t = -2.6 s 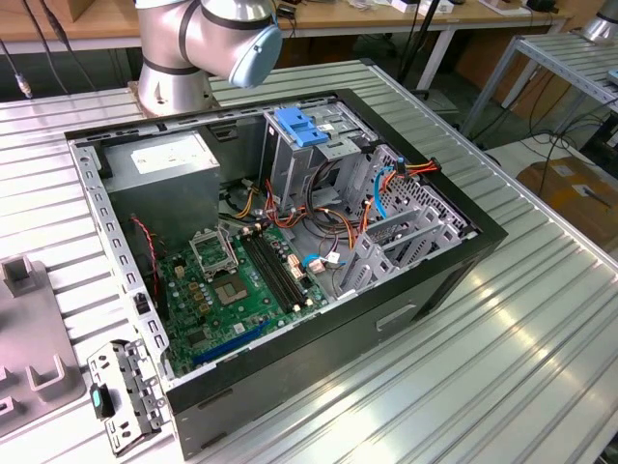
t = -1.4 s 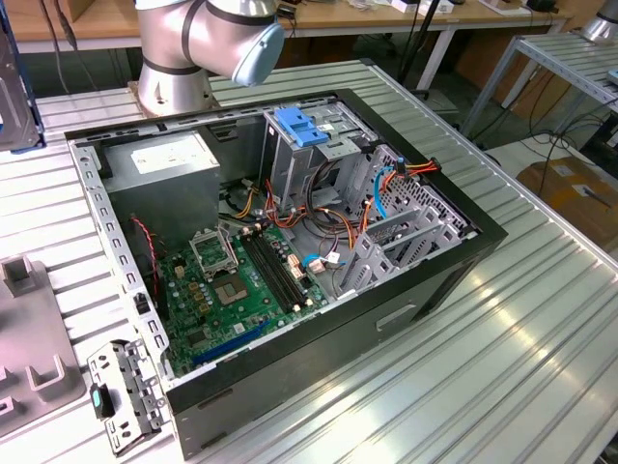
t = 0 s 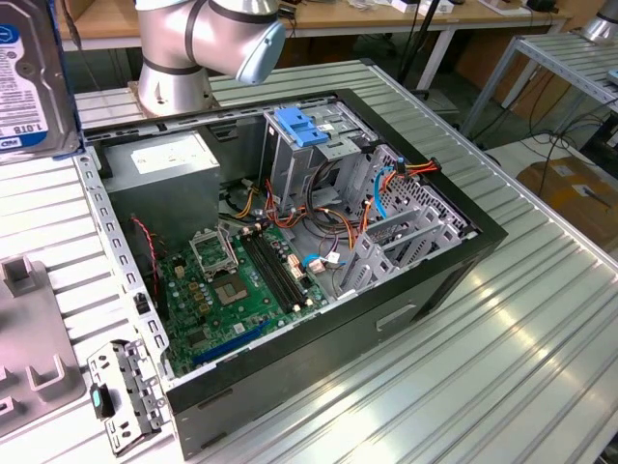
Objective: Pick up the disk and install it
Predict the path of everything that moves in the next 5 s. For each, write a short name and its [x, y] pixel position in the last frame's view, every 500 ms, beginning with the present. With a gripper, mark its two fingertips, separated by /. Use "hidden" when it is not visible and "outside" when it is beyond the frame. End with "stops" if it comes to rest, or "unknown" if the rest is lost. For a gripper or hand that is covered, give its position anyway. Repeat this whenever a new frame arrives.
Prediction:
hard disk in blue caddy: [17, 81] [30, 80] [43, 79] [59, 77] [76, 76] [92, 74] [105, 73] [115, 73] [135, 73] [146, 73] [167, 71]
gripper: outside outside outside outside/[8, 46] [26, 26]/[35, 44] [47, 25]/[57, 43] [62, 26]/[72, 43] [71, 28]/[82, 45] [93, 28]/[104, 45] [105, 28]/[116, 45] [133, 28]/[145, 44]

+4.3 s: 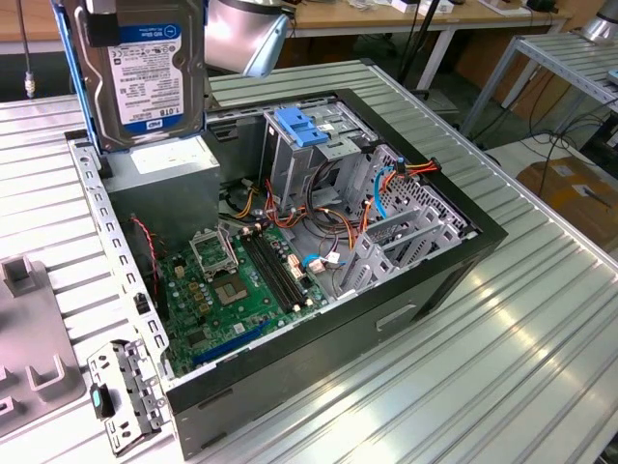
hard disk in blue caddy: [140, 73] [157, 72] [182, 70] [197, 70] [206, 71] [215, 72] [224, 73] [224, 73] [224, 73] [228, 77] [230, 79]
gripper: [99, 28]/[111, 45] [120, 28]/[132, 44] [149, 28]/[161, 44] [163, 30]/[176, 45] [173, 33]/[186, 48] [189, 35]/[202, 50] [192, 35]/[205, 50] [192, 35]/[205, 50] [192, 35]/[205, 50] [194, 38]/[208, 53] [199, 44]/[213, 59]

